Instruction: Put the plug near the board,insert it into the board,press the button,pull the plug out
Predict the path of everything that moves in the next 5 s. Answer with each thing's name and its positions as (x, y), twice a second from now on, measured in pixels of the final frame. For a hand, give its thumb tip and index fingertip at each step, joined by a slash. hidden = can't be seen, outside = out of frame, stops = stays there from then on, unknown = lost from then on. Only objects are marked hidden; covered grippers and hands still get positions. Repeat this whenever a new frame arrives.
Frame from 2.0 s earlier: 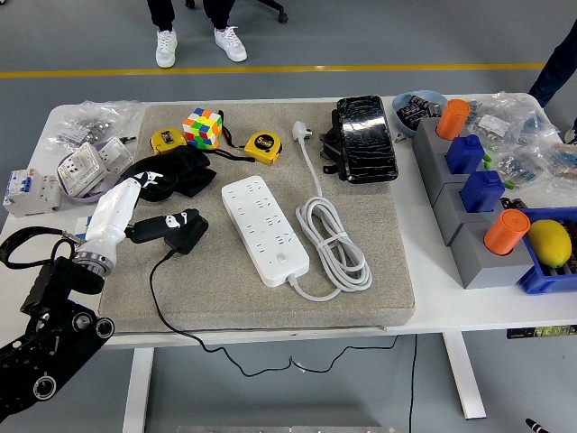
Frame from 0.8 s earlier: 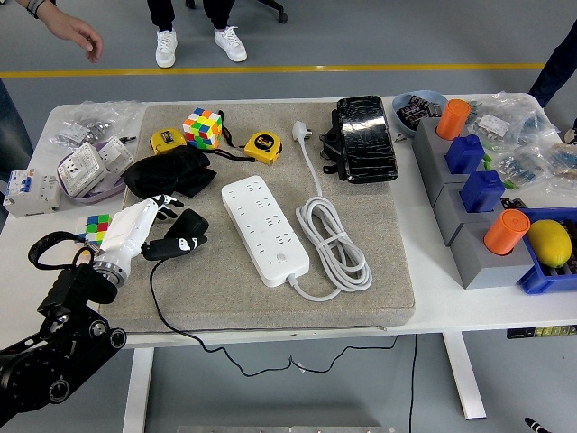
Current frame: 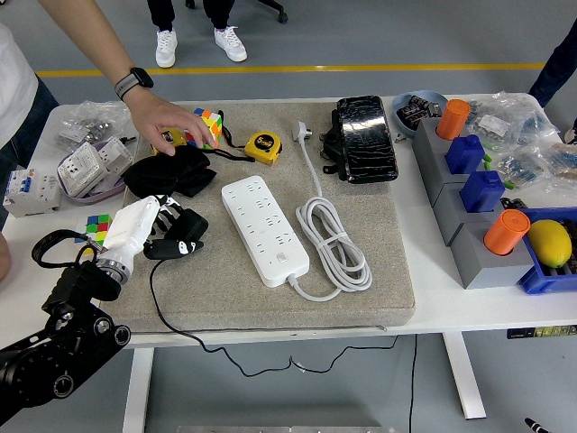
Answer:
black power adapter plug: (187, 232) (187, 230) (200, 219) (216, 210) (226, 213) (235, 221) (237, 225) (235, 226) (234, 226) (233, 229) (233, 231)
left robot hand: (203, 244)/(184, 213) (201, 241)/(184, 212) (215, 232)/(198, 201) (230, 225)/(215, 191) (239, 230)/(228, 195) (247, 238)/(238, 203) (248, 241)/(240, 207) (246, 241)/(238, 207) (245, 242)/(237, 207) (243, 245)/(235, 209) (242, 246)/(236, 211)
human hand: (172, 153)/(202, 147) (215, 202)/(271, 177) (221, 205)/(267, 180) stops

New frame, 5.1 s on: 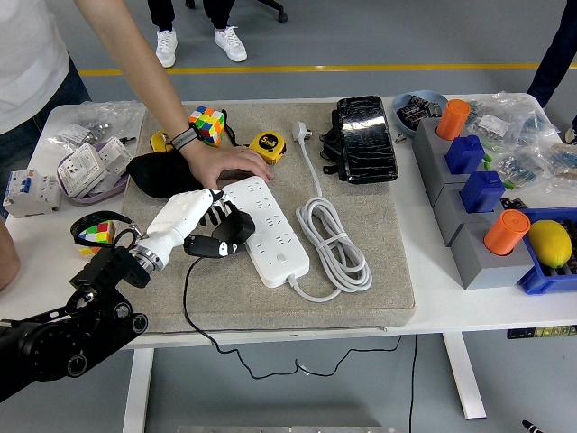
left robot hand: (242, 246)/(236, 211) (241, 246)/(234, 212) (241, 248)/(237, 209) (247, 243)/(239, 198) (250, 239)/(237, 191) (247, 245)/(234, 198) (243, 257)/(234, 213) (244, 261)/(231, 218) (248, 260)/(234, 217) (255, 257)/(243, 216) (264, 255)/(249, 213)

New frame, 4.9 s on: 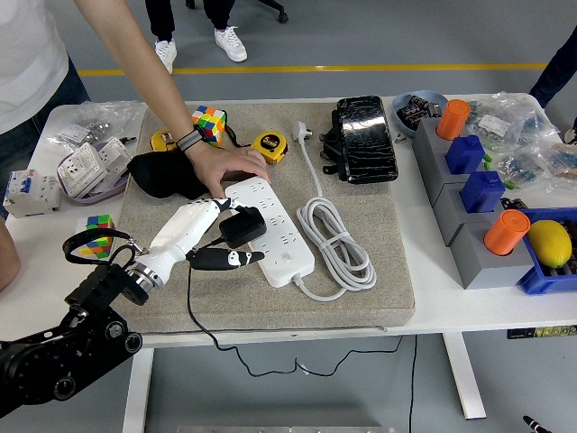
left robot hand: (263, 255)/(249, 213) (265, 253)/(252, 212) (262, 232)/(250, 191) (273, 243)/(262, 206) (273, 271)/(275, 234) (272, 289)/(284, 247) (274, 296)/(288, 257) (274, 297)/(288, 258) (273, 296)/(287, 257) (275, 286)/(288, 246) (282, 234)/(284, 206)

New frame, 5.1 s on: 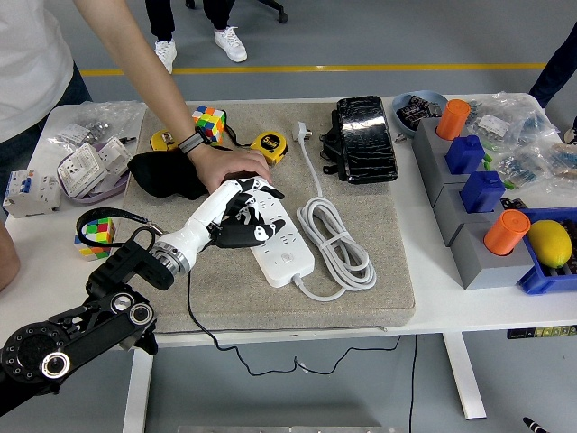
left robot hand: (284, 222)/(283, 197) (271, 201)/(262, 182) (265, 195)/(257, 174) (266, 196)/(257, 173) (289, 220)/(281, 191) (292, 260)/(297, 222) (282, 283)/(294, 243) (277, 294)/(290, 256) (276, 294)/(289, 261) (276, 295)/(291, 262) (288, 267)/(300, 227)

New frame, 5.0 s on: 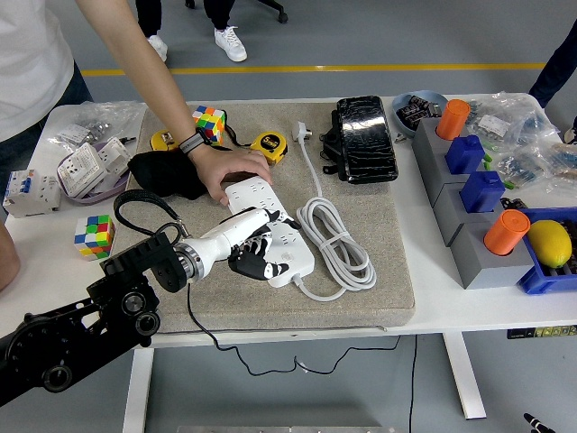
black power adapter plug: (243, 226) (243, 226) (243, 226) (243, 226) (243, 226) (243, 226) (241, 218) (218, 220) (202, 228) (200, 233) (199, 235)
left robot hand: (288, 267)/(300, 227) (286, 236)/(287, 198) (278, 238)/(269, 193) (269, 241)/(254, 198) (264, 242)/(250, 207) (259, 240)/(250, 208) (256, 229)/(248, 198) (234, 229)/(224, 199) (218, 230)/(204, 196) (216, 225)/(195, 185) (196, 189)/(165, 162)
human hand: (226, 204)/(271, 183) (226, 204)/(272, 183) (220, 198)/(267, 185) (209, 181)/(247, 188) (205, 168)/(231, 187) (204, 168)/(231, 187) (202, 167)/(230, 185) (149, 102)/(162, 116) (84, 65)/(88, 75) (35, 73)/(40, 83) outside

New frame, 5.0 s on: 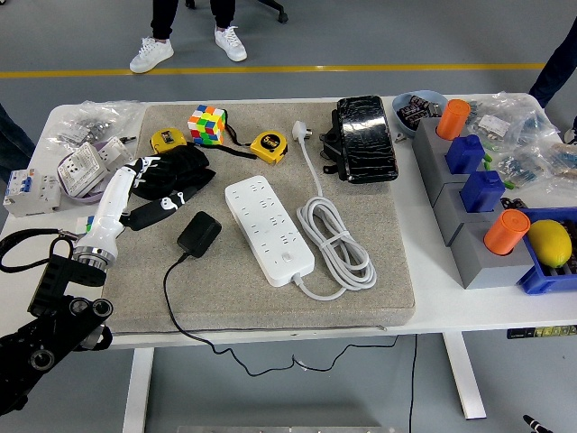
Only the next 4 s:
left robot hand: (196, 189)/(165, 162) (142, 160)/(124, 147) (120, 144)/(105, 138) (115, 138)/(101, 131) (114, 140)/(100, 132) (115, 141)/(102, 133) (119, 141)/(106, 135) (122, 141)/(109, 135) (124, 139)/(109, 133)
right robot hand: (519, 431)/(525, 417) (520, 431)/(526, 419) (517, 431)/(522, 418) (515, 431)/(520, 414) (509, 431)/(515, 415) (509, 431)/(515, 419) stops

